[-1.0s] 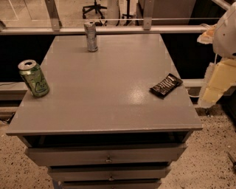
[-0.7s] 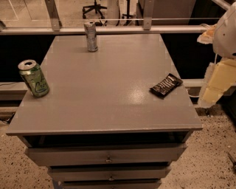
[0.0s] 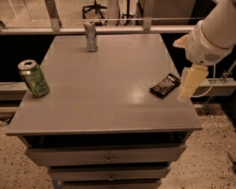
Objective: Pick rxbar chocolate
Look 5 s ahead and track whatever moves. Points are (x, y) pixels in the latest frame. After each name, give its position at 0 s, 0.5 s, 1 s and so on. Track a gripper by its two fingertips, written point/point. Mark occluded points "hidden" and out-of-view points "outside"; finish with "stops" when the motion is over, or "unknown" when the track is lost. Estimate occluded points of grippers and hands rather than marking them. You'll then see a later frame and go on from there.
black RXBAR chocolate bar: (166, 86) (166, 86) (166, 86) (166, 86) (165, 84) (164, 81) (163, 78) stops
robot gripper: (182, 99)/(174, 44) (172, 93)/(161, 46) (170, 93)/(157, 51) (171, 95)/(160, 58) (169, 92)/(160, 64) (165, 86)/(160, 70) (162, 80)/(160, 75) (161, 80)/(160, 75) (161, 79)/(160, 75) (163, 82)/(157, 65) (166, 85)/(154, 55)

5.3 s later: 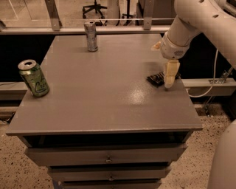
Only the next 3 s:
black RXBAR chocolate bar: (163, 78) (163, 78) (163, 78) (159, 75) (155, 72) (144, 70) (141, 62)
robot gripper: (167, 87)/(152, 49) (168, 88)/(154, 55) (167, 87)/(155, 66) (160, 80)/(152, 67) (153, 74)/(150, 68) (146, 71)/(143, 66) (145, 65)/(143, 59)

